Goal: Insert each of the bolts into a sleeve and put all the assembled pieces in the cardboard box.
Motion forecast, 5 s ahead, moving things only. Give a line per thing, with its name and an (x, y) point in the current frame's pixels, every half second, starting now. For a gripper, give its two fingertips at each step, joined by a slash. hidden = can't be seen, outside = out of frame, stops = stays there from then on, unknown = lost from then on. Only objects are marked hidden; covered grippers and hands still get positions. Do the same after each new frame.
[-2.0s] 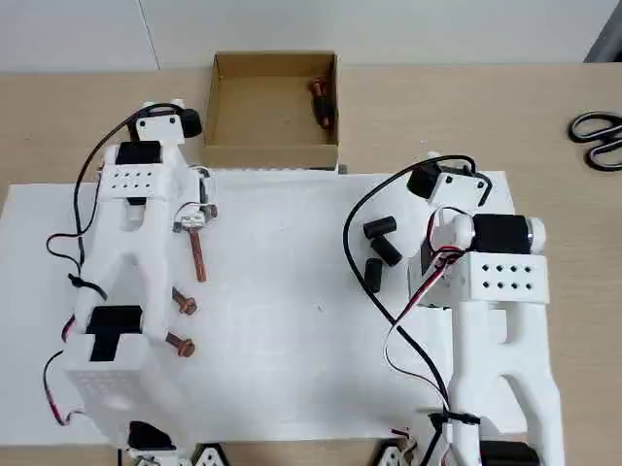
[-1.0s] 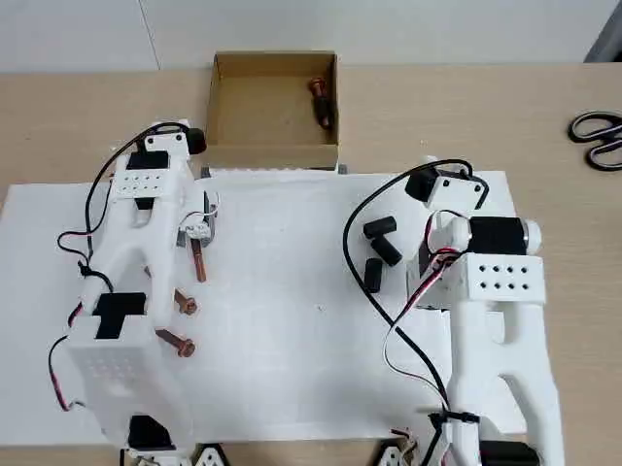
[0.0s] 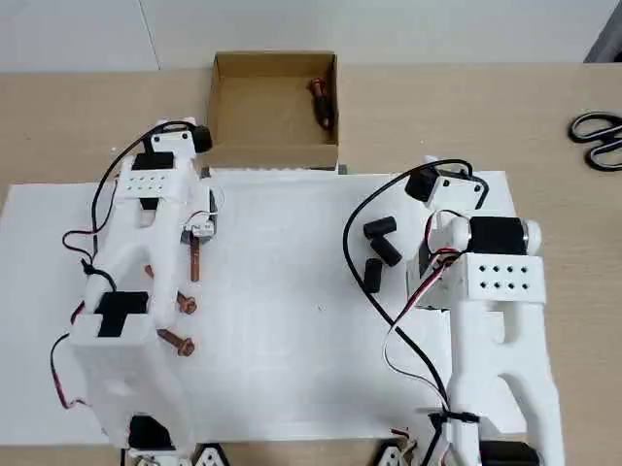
copper bolt: (195, 249) (181, 238) (167, 224) (157, 205) (155, 221) (169, 230) (229, 242) (241, 247) (252, 253) (263, 258) (277, 285)
black sleeve: hidden hidden (431, 286) hidden hidden (300, 275) (291, 281) (290, 284) (289, 288) (288, 291) hidden
left gripper: (189, 241)/(203, 240) (173, 226)/(188, 225) (157, 207)/(172, 205) (141, 184)/(157, 180) (135, 204)/(154, 200) (147, 220)/(165, 213) (209, 231)/(226, 223) (221, 235)/(238, 228) (232, 239)/(250, 233) (244, 243)/(262, 238) (260, 274)/(279, 271)
right gripper: (420, 290)/(438, 294) (422, 291)/(442, 289) (420, 289)/(440, 283) (393, 283)/(413, 274) (343, 288)/(361, 276) (307, 285)/(326, 271) (284, 290)/(302, 274) (282, 293)/(300, 277) (281, 296)/(298, 280) stops

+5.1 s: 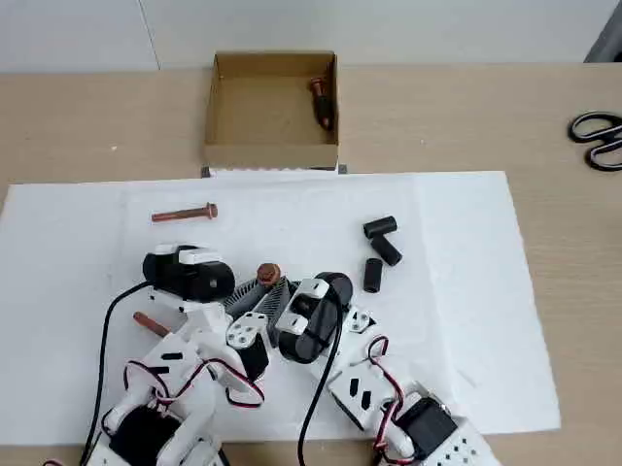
copper bolt: (280, 290) (282, 295) (287, 299) (290, 299) hidden (317, 282) (355, 259) (379, 216) hidden hidden hidden
black sleeve: hidden hidden hidden hidden hidden (316, 284) (354, 262) (377, 219) hidden hidden hidden
left gripper: (263, 281)/(283, 278) (267, 286)/(288, 282) (272, 290)/(293, 287) (275, 291)/(294, 289) (261, 271)/(290, 277) (204, 253)/(225, 257) (157, 253)/(168, 253) (148, 257)/(159, 257) (150, 263)/(161, 264) stops
right gripper: (280, 299)/(297, 282) (278, 299)/(296, 282) (279, 300)/(297, 283) (281, 300)/(299, 283) (282, 299)/(299, 282) (295, 291)/(314, 277) (340, 257)/(363, 250) (354, 197)/(379, 193) (325, 113)/(345, 107) (305, 81)/(325, 76) (293, 85)/(313, 81)

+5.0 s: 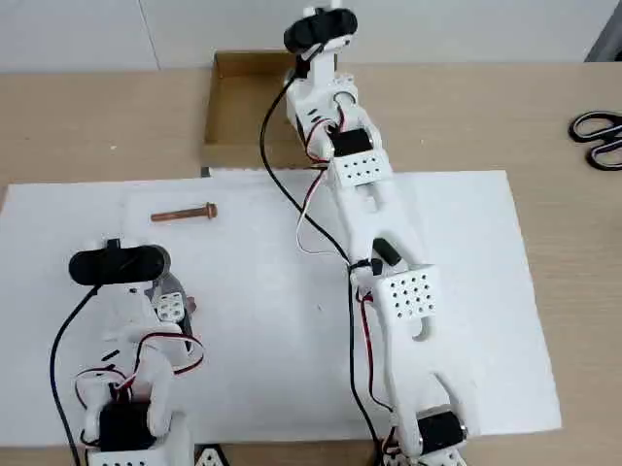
copper bolt: hidden hidden (288, 107) (306, 105) stops
black sleeve: hidden hidden (290, 121) hidden (311, 118) stops
right gripper: (293, 85)/(313, 81) (291, 80)/(345, 59) (295, 70)/(360, 54) (310, 99)/(364, 88) (316, 141)/(364, 130) (333, 218)/(376, 208) (343, 257)/(384, 250) (351, 271)/(389, 268) (355, 269)/(389, 269) (358, 270)/(385, 272) (361, 273)/(382, 275)

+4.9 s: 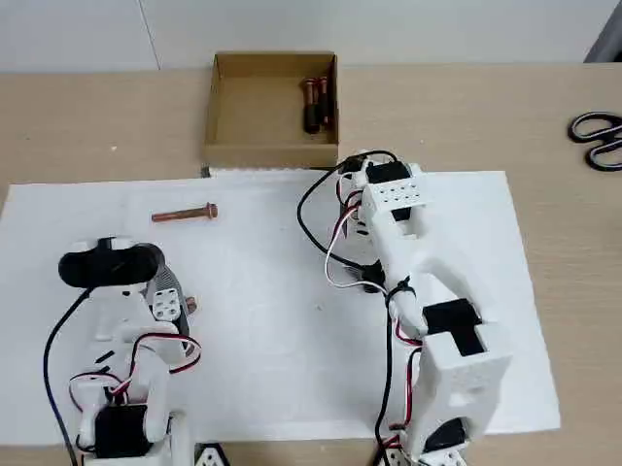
black sleeve: (373, 275) (373, 275) (384, 262) (404, 277) (415, 309) (430, 313) (437, 310) stops
left gripper: (147, 258)/(158, 258) (147, 258)/(158, 258) (127, 240)/(137, 240) (117, 229)/(128, 227) (107, 223)/(119, 221) (110, 224)/(122, 225) (128, 222)/(137, 235) (152, 210)/(157, 232) (174, 202)/(177, 224) (186, 202)/(188, 221) (192, 205)/(193, 219)
right gripper: (361, 273)/(382, 275) (362, 273)/(382, 275) (371, 259)/(393, 262) (393, 273)/(415, 277) (405, 304)/(425, 309) (420, 308)/(441, 313) (428, 306)/(448, 310) stops

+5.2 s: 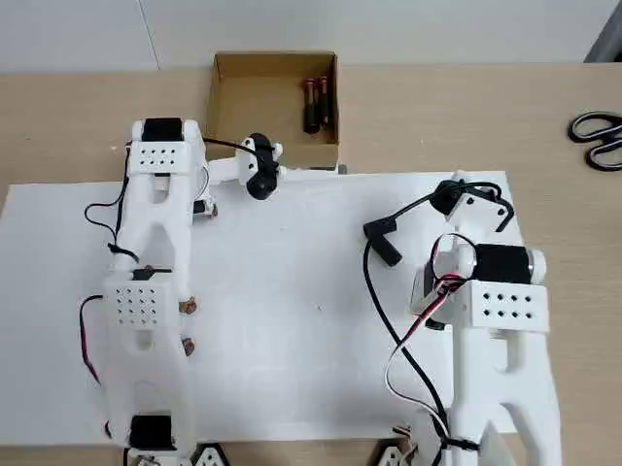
copper bolt: (185, 213) hidden (185, 84) (173, 128) (157, 184) (167, 241) (197, 256) (238, 272) (253, 279) (266, 285) (272, 285)
black sleeve: (437, 315) (437, 315) hidden hidden (399, 258) hidden hidden (315, 292) (298, 301) (292, 305) (292, 304)
left gripper: (194, 206)/(195, 218) (194, 161)/(198, 174) (187, 83)/(197, 94) (169, 107)/(184, 114) (148, 157)/(168, 160) (148, 223)/(169, 218) (172, 245)/(193, 235) (214, 256)/(234, 247) (230, 262)/(250, 254) (244, 267)/(264, 260) (251, 268)/(271, 262)
right gripper: (428, 310)/(448, 315) (428, 310)/(448, 315) (411, 280)/(432, 282) (400, 268)/(420, 266) (391, 262)/(411, 257) (363, 267)/(383, 258) (335, 293)/(355, 282) (306, 300)/(325, 286) (289, 309)/(307, 293) (283, 314)/(301, 298) (284, 313)/(301, 297)

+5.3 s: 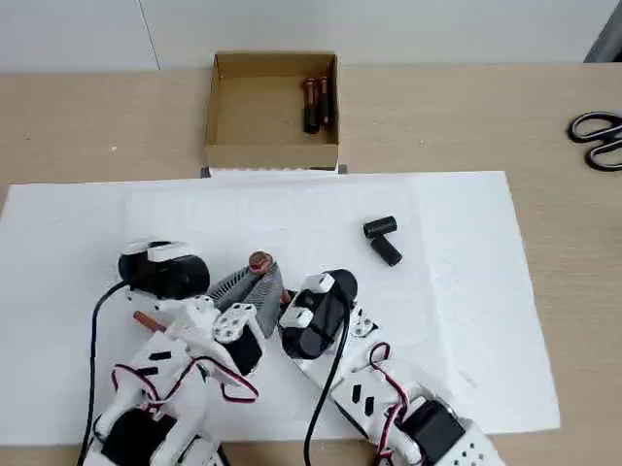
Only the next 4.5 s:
copper bolt: (276, 285) (283, 300) (288, 305) (291, 308) (293, 310) (312, 297) (349, 258) hidden (303, 84) hidden
black sleeve: (293, 304) hidden hidden hidden (291, 312) hidden hidden (334, 144) (317, 112) (296, 87)
left gripper: (255, 269)/(275, 263) (264, 287)/(285, 284) (270, 295)/(290, 294) (267, 292)/(294, 312) (261, 287)/(295, 322) (205, 265)/(228, 278) (140, 260)/(151, 259) (116, 279)/(128, 276) (113, 288)/(124, 286) (113, 291)/(123, 288)
right gripper: (284, 313)/(301, 296) (283, 313)/(301, 296) (282, 314)/(299, 297) (282, 314)/(300, 298) (283, 314)/(301, 298) (300, 304)/(318, 289) (334, 262)/(355, 252) (335, 186)/(357, 180) (305, 114)/(326, 108) (286, 90)/(306, 84)

